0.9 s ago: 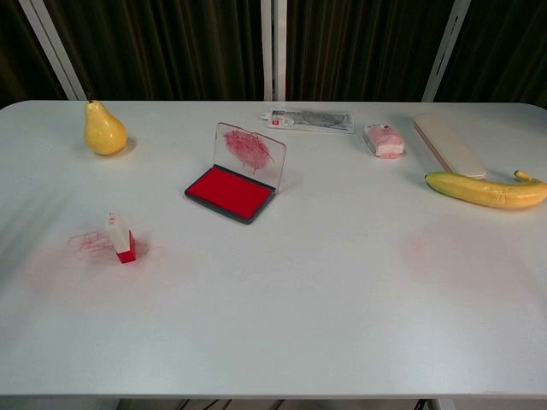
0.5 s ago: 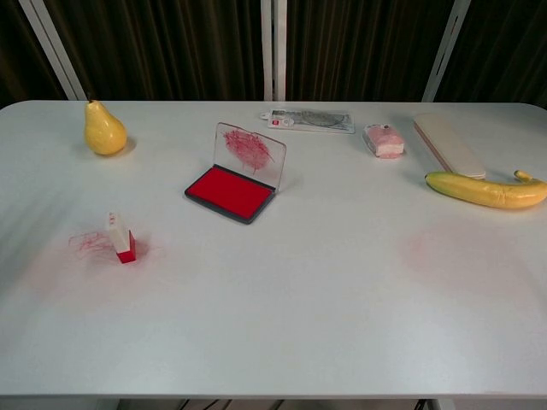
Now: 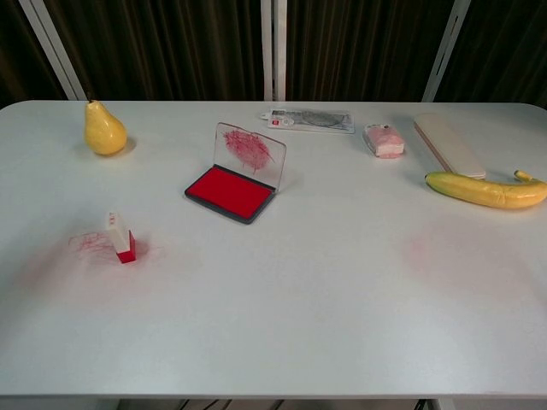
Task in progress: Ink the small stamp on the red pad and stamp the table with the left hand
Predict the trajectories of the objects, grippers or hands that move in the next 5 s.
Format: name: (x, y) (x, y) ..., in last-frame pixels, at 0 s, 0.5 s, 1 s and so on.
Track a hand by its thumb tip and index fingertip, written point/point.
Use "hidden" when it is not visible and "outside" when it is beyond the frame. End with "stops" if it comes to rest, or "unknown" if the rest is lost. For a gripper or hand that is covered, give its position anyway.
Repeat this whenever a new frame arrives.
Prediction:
small white and red stamp: (121, 238) (121, 238) (121, 238) (121, 238) (123, 237) (127, 235) (127, 235) (127, 234) (127, 214) (174, 174) (220, 166)
left robot hand: outside (3, 198)/(38, 137) (83, 243)/(132, 202) (109, 243)/(147, 214) (115, 243)/(134, 223) (119, 240)/(134, 224) (120, 238)/(131, 225) (122, 238)/(127, 226) (124, 217)/(123, 203) (174, 176)/(171, 160) (221, 168)/(218, 152)

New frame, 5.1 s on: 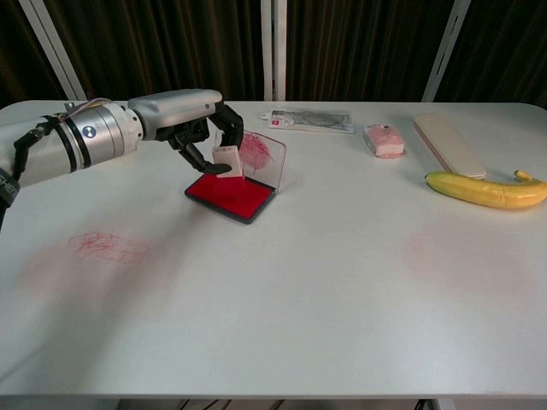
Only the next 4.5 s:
small white and red stamp: (228, 167) (227, 178) (222, 164) (141, 189) (90, 221) (84, 233) stops
left robot hand: (230, 168)/(227, 153) (230, 181)/(226, 166) (224, 165)/(219, 151) (141, 191)/(138, 175) (90, 223)/(87, 207) (83, 236)/(81, 220) (83, 234)/(87, 217) (80, 231)/(89, 214) (74, 231)/(84, 213) outside

